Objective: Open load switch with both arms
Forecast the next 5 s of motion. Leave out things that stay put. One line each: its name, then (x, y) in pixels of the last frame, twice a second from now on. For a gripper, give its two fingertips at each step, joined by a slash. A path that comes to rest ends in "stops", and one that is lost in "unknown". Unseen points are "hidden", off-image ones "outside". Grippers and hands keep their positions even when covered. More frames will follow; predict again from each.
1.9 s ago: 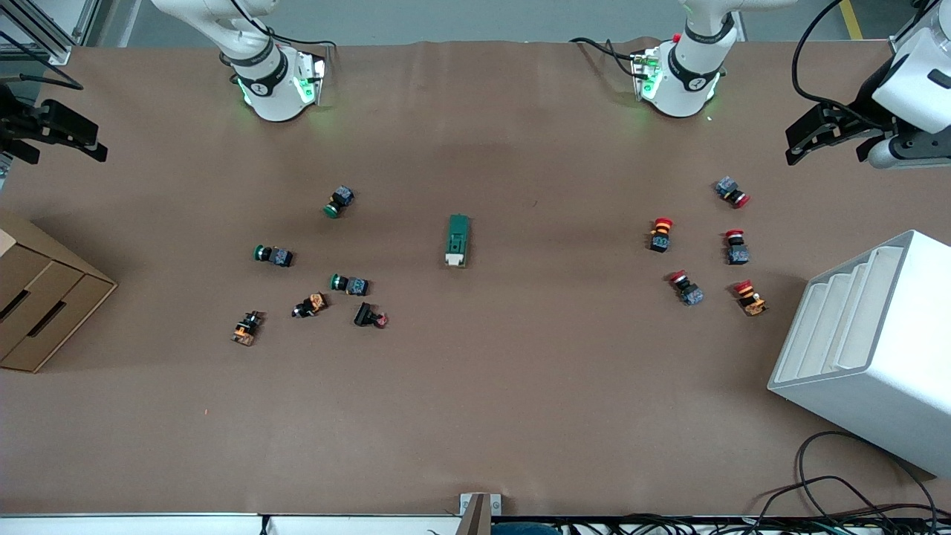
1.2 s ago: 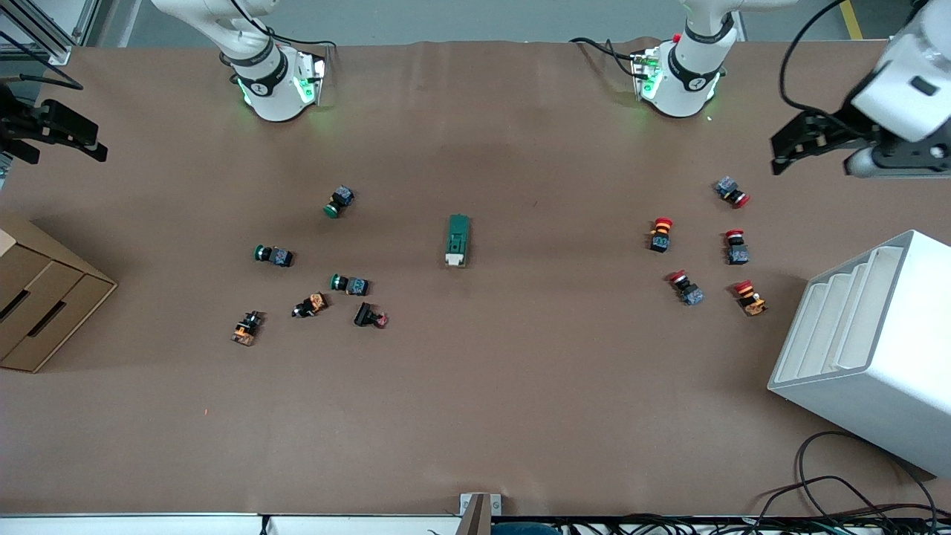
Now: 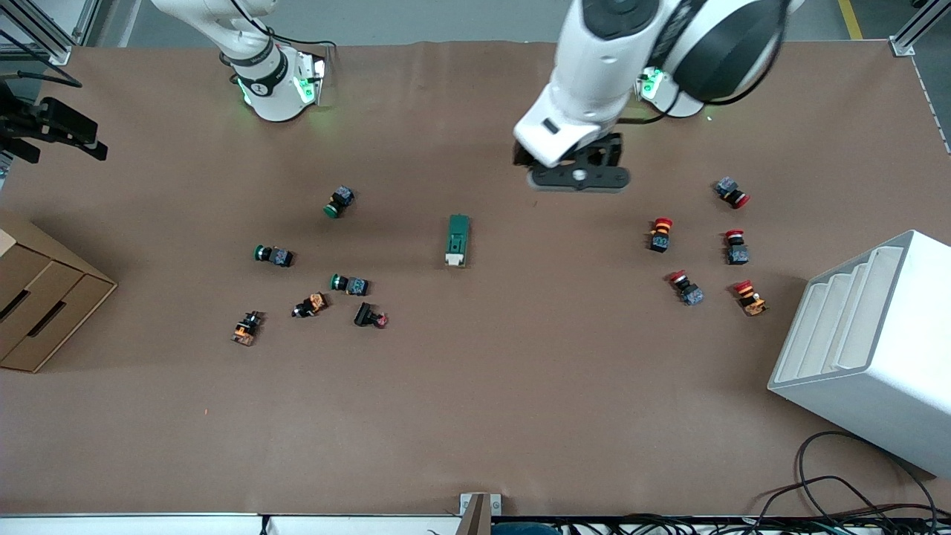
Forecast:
left gripper: (105, 158)/(107, 149) (105, 158)/(107, 149) (112, 176)/(113, 167) (125, 206)/(126, 197) (147, 237)/(149, 229) (201, 248)/(204, 239) (298, 275)/(302, 266) (385, 293)/(391, 287) (418, 294)/(424, 290) (441, 291)/(447, 289) (448, 284)/(454, 282)
right gripper: (523, 172)/(519, 158) (493, 172)/(519, 162) (466, 175)/(504, 164) (444, 183)/(483, 170) (431, 201)/(470, 192) (431, 214)/(469, 210) (432, 221)/(471, 219) (434, 223)/(473, 223) (438, 225)/(476, 225) (443, 226)/(476, 226) (446, 226)/(473, 226)

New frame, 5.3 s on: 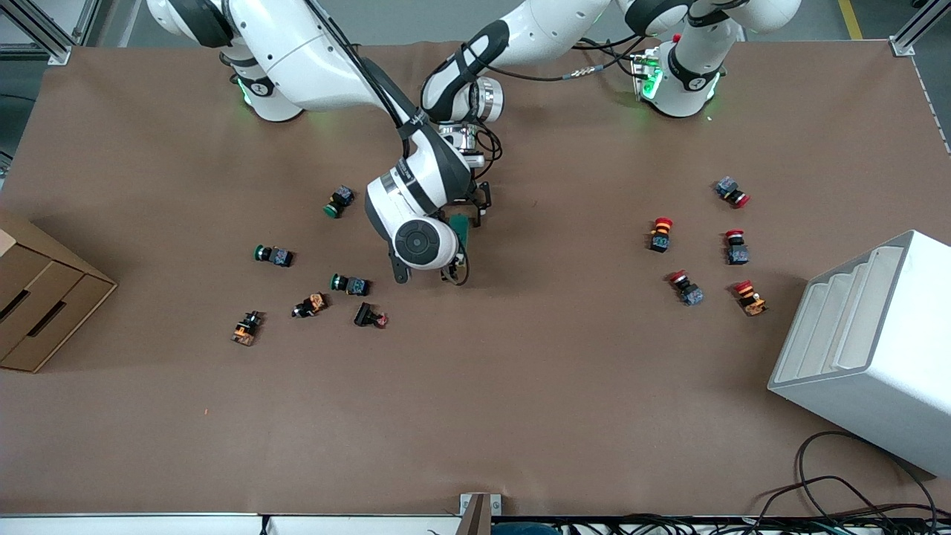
left gripper: (450, 279)/(456, 278) (453, 271)/(459, 269) (453, 264)/(459, 262) (453, 257)/(459, 256) (453, 251)/(459, 250) (454, 242)/(460, 241) (443, 249)/(449, 247) (425, 267)/(431, 263) (407, 285)/(413, 279) (319, 297)/(322, 289) (199, 299)/(199, 289)

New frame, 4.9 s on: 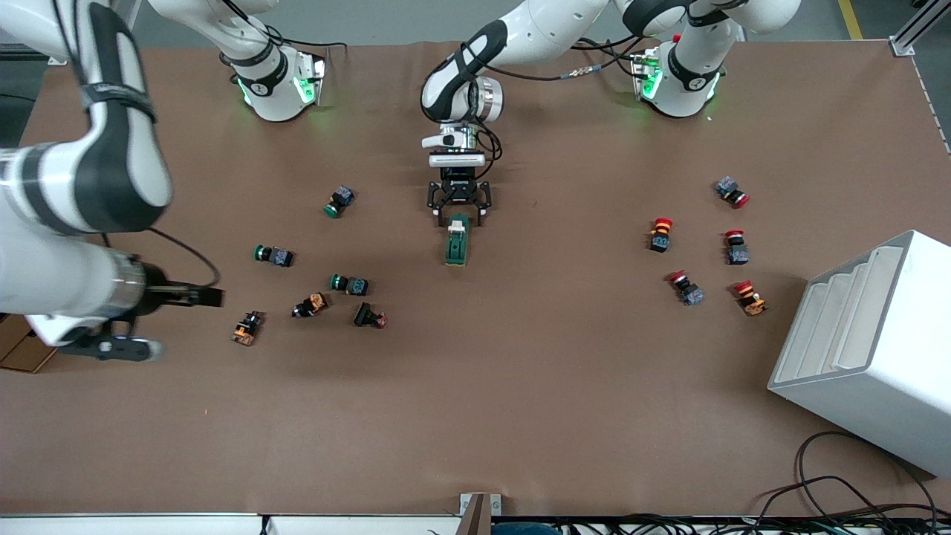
left gripper: (223, 303)/(223, 293) (131, 288)/(131, 279) (117, 265)/(117, 256) (111, 241)/(111, 232) (107, 219)/(107, 210) (102, 198)/(103, 190) (98, 177)/(99, 168) (98, 163)/(99, 155) (103, 162)/(105, 153) (104, 158)/(105, 149) (100, 154)/(102, 146)
right gripper: (446, 226)/(473, 226) (446, 226)/(473, 226) (446, 226)/(473, 226) (446, 226)/(473, 226) (446, 226)/(473, 226) (446, 226)/(473, 226) (446, 226)/(473, 226) (445, 226)/(473, 226) (440, 227)/(473, 226) (431, 232)/(471, 227) (427, 236)/(467, 227)

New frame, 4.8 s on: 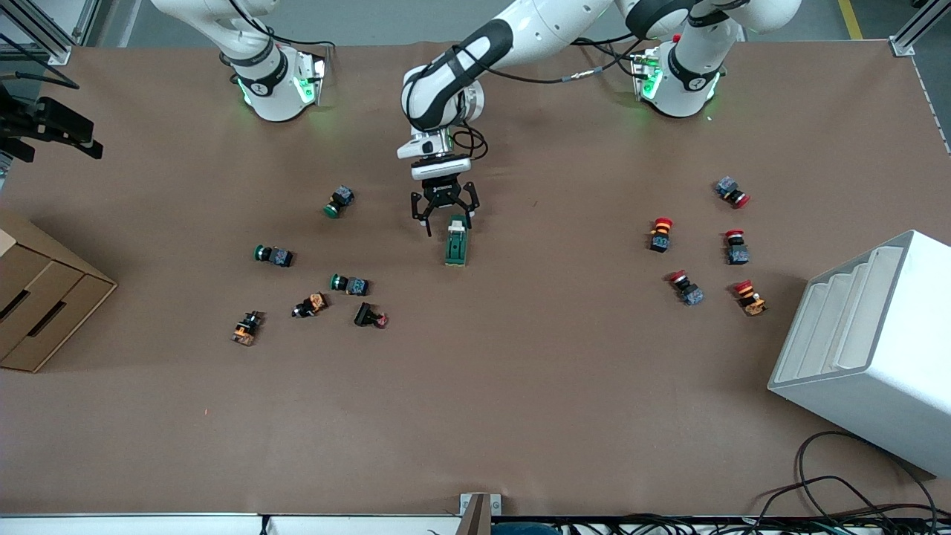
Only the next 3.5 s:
right gripper: (429, 236)/(470, 229) (423, 236)/(464, 225) (432, 245)/(478, 229) (534, 271)/(555, 255) (641, 298)/(637, 283) (705, 284)/(693, 268) (739, 243)/(733, 225) (774, 202)/(773, 181)

